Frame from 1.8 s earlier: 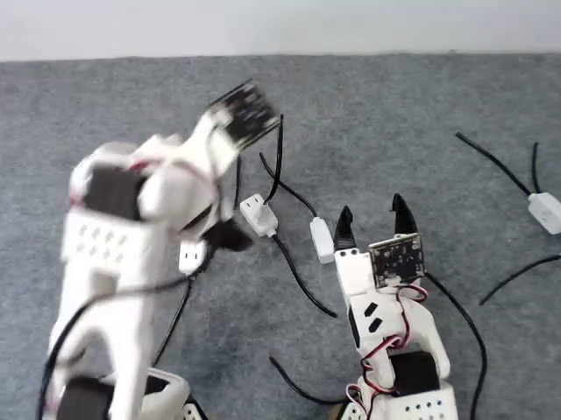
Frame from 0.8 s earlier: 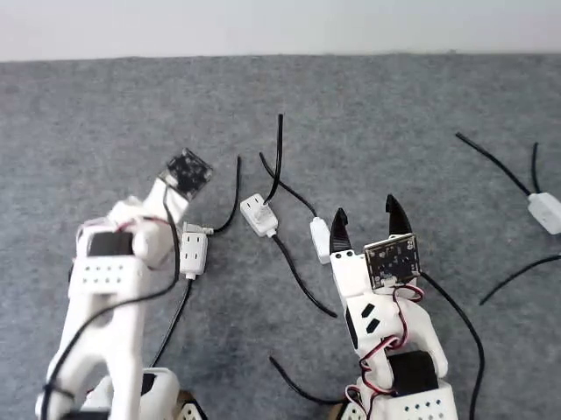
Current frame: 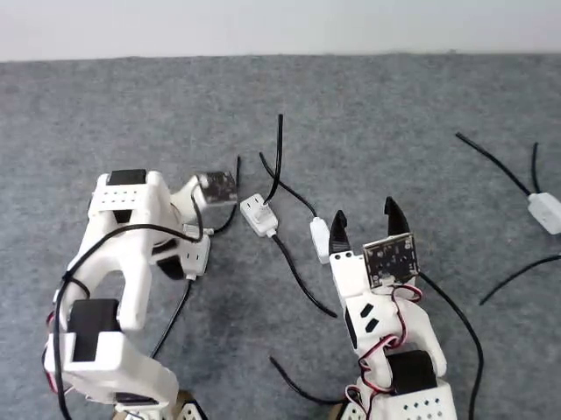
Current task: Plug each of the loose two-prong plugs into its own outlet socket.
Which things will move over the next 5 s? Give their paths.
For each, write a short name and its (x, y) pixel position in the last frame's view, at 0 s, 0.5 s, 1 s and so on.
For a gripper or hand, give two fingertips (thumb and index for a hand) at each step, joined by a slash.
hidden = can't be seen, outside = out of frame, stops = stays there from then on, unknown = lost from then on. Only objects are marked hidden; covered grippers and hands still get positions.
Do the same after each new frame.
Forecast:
white two-prong plug: (196, 229) (196, 229) (196, 229) (196, 229) (195, 228) (196, 204) (197, 181) (198, 157) (200, 138) (201, 119) (211, 115)
left gripper: (163, 232)/(180, 278) (158, 226)/(167, 264) (177, 210)/(184, 236) (185, 213)/(192, 237) (184, 218)/(188, 239) (185, 195)/(189, 217) (186, 173)/(191, 195) (187, 150)/(192, 173) (189, 135)/(199, 150) (190, 119)/(207, 126) (203, 114)/(224, 117)
right gripper: (340, 210)/(388, 197) (337, 211)/(385, 198) (334, 212)/(382, 197) (334, 212)/(382, 197) (334, 212)/(382, 197) (334, 212)/(382, 197) (334, 212)/(382, 197) (334, 212)/(382, 197) (331, 213)/(379, 197) stops

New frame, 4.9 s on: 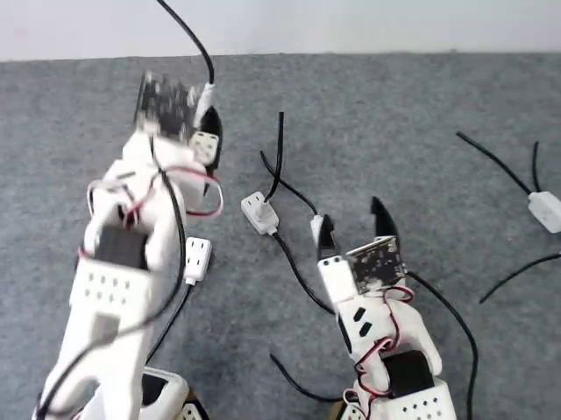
white two-prong plug: (202, 104) (246, 157) (290, 209) (314, 239) (327, 261) (351, 288) (382, 315) (412, 342) (418, 348) (419, 348) (404, 349)
left gripper: (192, 107)/(213, 108) (246, 145)/(270, 156) (301, 183)/(328, 205) (330, 211)/(361, 237) (347, 236)/(374, 265) (373, 262)/(396, 295) (404, 288)/(425, 324) (435, 313)/(454, 353) (442, 319)/(461, 359) (444, 319)/(462, 359) (430, 321)/(447, 360)
right gripper: (327, 214)/(374, 197) (335, 213)/(392, 189) (342, 212)/(409, 181) (363, 221)/(435, 186) (344, 251)/(408, 206) (319, 261)/(375, 213) (309, 251)/(363, 207) (300, 241)/(352, 201) (305, 234)/(358, 196) (314, 227)/(369, 192) (320, 262)/(373, 223)

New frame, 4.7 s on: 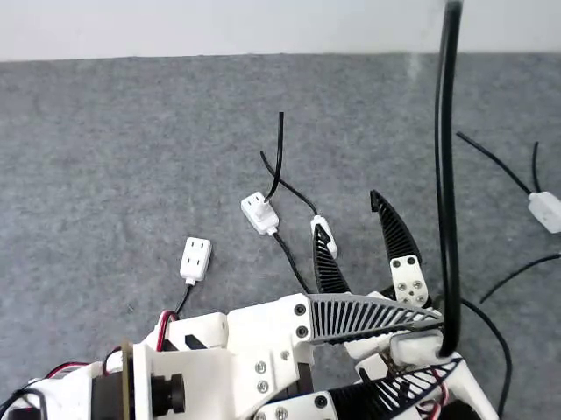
white two-prong plug: (419, 348) (394, 350) (368, 352) (359, 351) (413, 338) (467, 325) (507, 305) (526, 291) (505, 262) (467, 215) hidden
left gripper: (445, 319)/(462, 359) (419, 322)/(436, 361) (393, 324)/(411, 364) (383, 323)/(401, 363) (436, 312)/(454, 349) (488, 300)/(508, 335) (522, 283)/(547, 316) (535, 272)/(559, 303) (509, 246)/(536, 272) (462, 207)/(495, 225) (334, 166)/(360, 179)
right gripper: (317, 225)/(373, 191) (321, 287)/(373, 245) (325, 349)/(373, 300) (340, 400)/(382, 344) (397, 408)/(432, 349) (455, 417)/(482, 353) (490, 418)/(515, 356) (500, 418)/(526, 357) (498, 418)/(523, 355) (495, 418)/(519, 351) (467, 418)/(489, 350)

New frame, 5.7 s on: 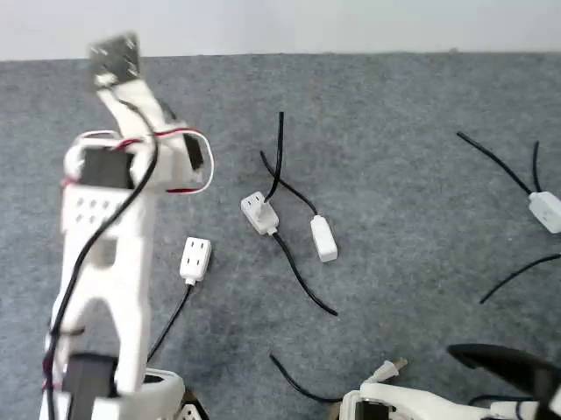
white two-prong plug: hidden (187, 245) (188, 243) (198, 241) (203, 233) stops
left gripper: (156, 109)/(171, 114) (178, 247)/(198, 250) (179, 245)/(199, 248) (182, 254)/(228, 250) (175, 192)/(275, 144) (136, 205)/(279, 229) (139, 276)/(255, 360) (110, 261)/(217, 265) (118, 270)/(220, 279) (125, 275)/(197, 283) (131, 280)/(174, 286)
right gripper: (428, 418)/(448, 349) (410, 418)/(429, 349) (407, 418)/(425, 349) (407, 418)/(425, 349) (352, 418)/(369, 351) (308, 352)/(338, 290) (292, 272)/(334, 229) (304, 268)/(344, 236) (300, 275)/(337, 249) (308, 273)/(340, 253) (317, 272)/(343, 257)

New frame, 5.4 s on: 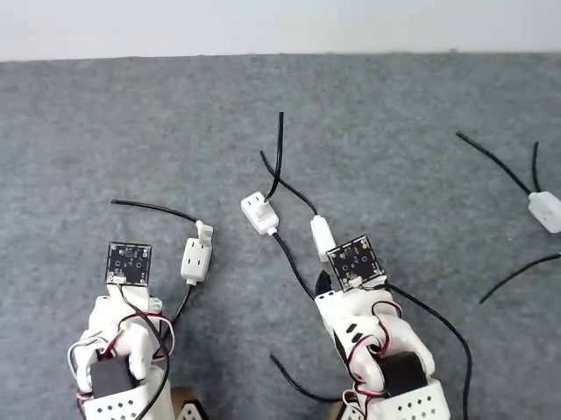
white two-prong plug: (203, 233) (203, 233) (205, 233) (167, 199) (176, 216) (186, 232) (195, 225) (203, 203) (256, 157) (351, 89) (352, 83)
white outlet socket: (195, 260) (195, 260) (195, 260) (195, 261) (195, 261) (195, 261) (200, 246) (208, 220) (258, 169) (355, 94) (362, 85)
right gripper: (323, 270)/(345, 261) (326, 293)/(344, 278) (353, 274)/(368, 270) stops
human hand: outside (112, 254)/(136, 228) (190, 246)/(209, 225) (177, 204)/(184, 189) (187, 220)/(188, 207) (197, 235)/(193, 225) (199, 228)/(197, 218) (197, 205)/(200, 194) (170, 174)/(181, 155) outside outside

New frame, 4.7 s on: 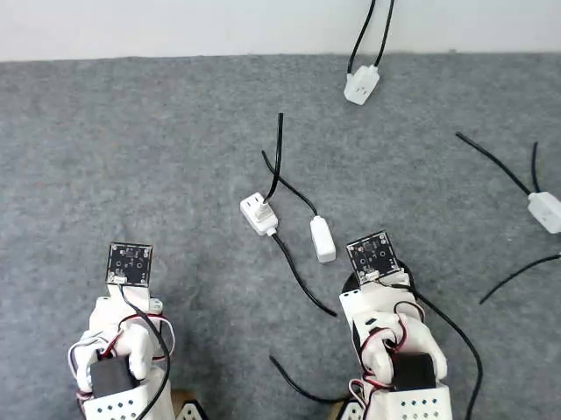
left gripper: (136, 284)/(154, 289) (136, 284)/(154, 289) (158, 285)/(174, 291) (185, 289)/(201, 297) (185, 289)/(201, 297) (154, 272)/(180, 277) (101, 244)/(146, 243) (49, 216)/(111, 210) (109, 217)/(171, 228) (134, 224)/(192, 237) (139, 224)/(194, 235)
right gripper: (353, 274)/(367, 270) (353, 274)/(367, 270) (353, 274)/(367, 270) (353, 274)/(367, 270) (353, 275)/(367, 270) (365, 262)/(383, 256) (384, 240)/(410, 232) (404, 218)/(437, 208) (397, 218)/(429, 205) (398, 215)/(425, 202) (501, 207)/(527, 208)

